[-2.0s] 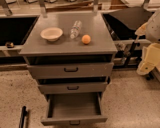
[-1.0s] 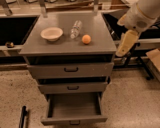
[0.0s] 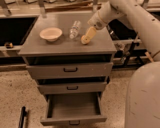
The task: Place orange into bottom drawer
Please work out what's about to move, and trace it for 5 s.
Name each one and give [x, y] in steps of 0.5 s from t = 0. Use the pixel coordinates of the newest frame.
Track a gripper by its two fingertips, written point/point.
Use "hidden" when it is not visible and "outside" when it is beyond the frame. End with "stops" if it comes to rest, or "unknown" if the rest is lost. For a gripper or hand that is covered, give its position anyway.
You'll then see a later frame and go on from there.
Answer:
orange: [86, 40] [86, 39] [86, 39] [86, 39] [86, 39] [88, 38] [86, 34] [89, 37] [84, 54] [80, 64] [77, 72]
robot gripper: [83, 42]/[88, 23] [82, 44]/[87, 25] [82, 45]/[88, 26] [83, 45]/[89, 28] [84, 43]/[86, 33] [85, 41]/[87, 33] [84, 38]/[85, 30] [85, 41]/[88, 32] [81, 58]/[83, 48] [77, 68]/[79, 58] [74, 76]/[76, 66]

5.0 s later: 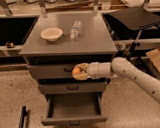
orange: [77, 72] [80, 79] [83, 81] [83, 84] [82, 92] [81, 98] [80, 98] [82, 100] [83, 102] [84, 104] [86, 109]
robot gripper: [74, 76]/[76, 66] [77, 83]/[79, 74] [80, 84]/[82, 76] [80, 87]/[82, 79] [79, 96]/[81, 87] [79, 101]/[80, 93] [78, 102]/[80, 94] [80, 104]/[81, 96] [81, 106]/[82, 98] [82, 107]/[84, 100] [84, 111]/[86, 98]

